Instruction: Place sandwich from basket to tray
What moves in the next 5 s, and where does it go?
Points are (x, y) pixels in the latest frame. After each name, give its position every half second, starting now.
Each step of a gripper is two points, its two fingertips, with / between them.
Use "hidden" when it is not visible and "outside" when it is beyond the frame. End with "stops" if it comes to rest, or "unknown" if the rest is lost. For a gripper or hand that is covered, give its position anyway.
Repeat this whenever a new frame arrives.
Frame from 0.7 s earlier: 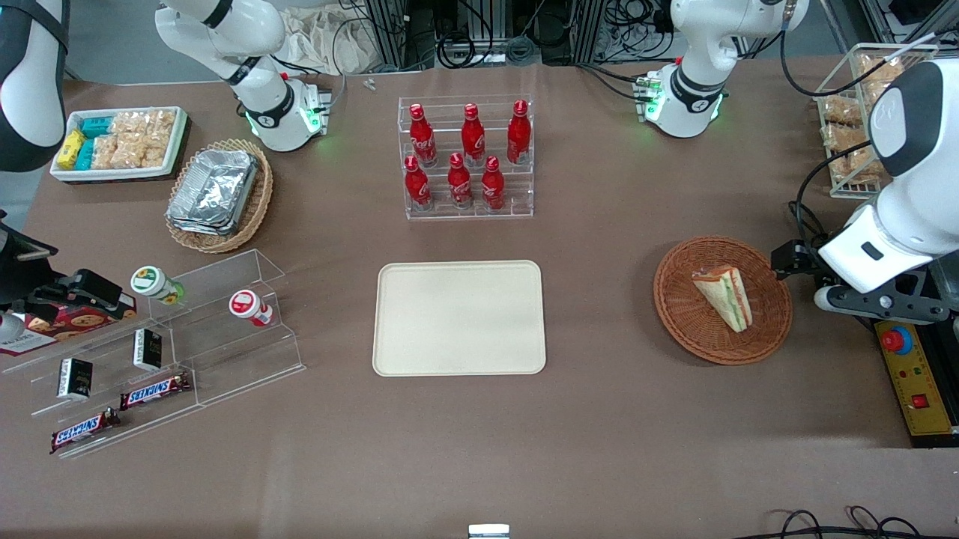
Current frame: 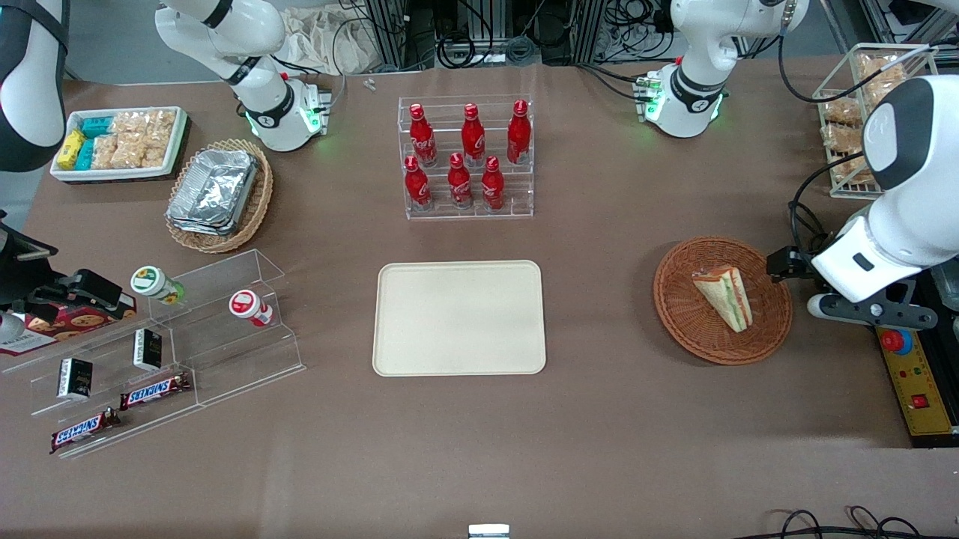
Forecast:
triangular sandwich: (725, 296) (725, 296) (725, 296) (725, 296) (725, 296) (725, 296) (762, 302) (758, 298) hidden hidden hidden
gripper: (774, 279)/(834, 286) (752, 291)/(804, 284) (733, 290)/(775, 272) (719, 286)/(756, 268) (710, 294)/(745, 276) (718, 293)/(732, 284) (755, 297)/(763, 292) (763, 286)/(773, 281) (612, 297)/(622, 296) (540, 311)/(549, 310) (516, 304)/(524, 304)

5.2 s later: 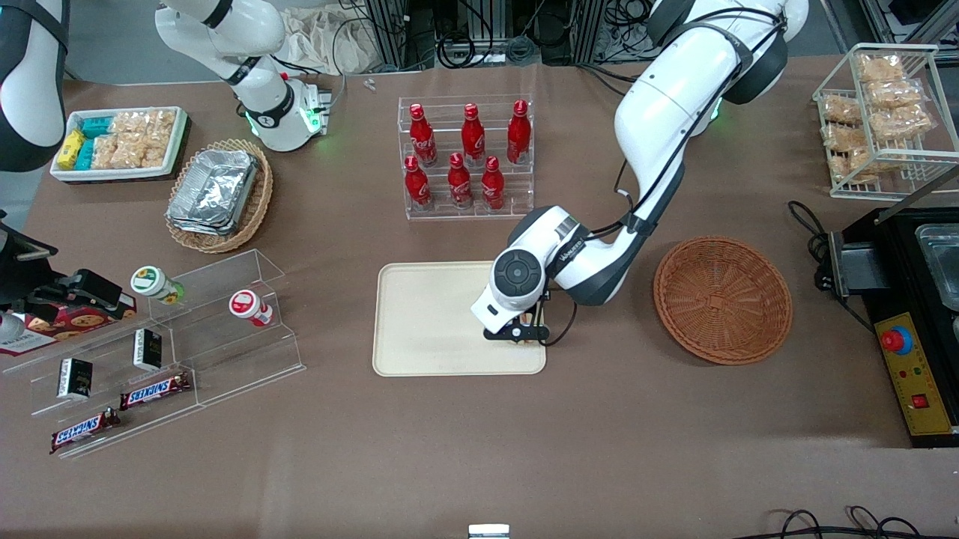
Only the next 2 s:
gripper: (514, 301)/(521, 301) (503, 310)/(536, 308) (571, 318)/(621, 309) (701, 290)/(758, 284) (780, 264)/(839, 266)

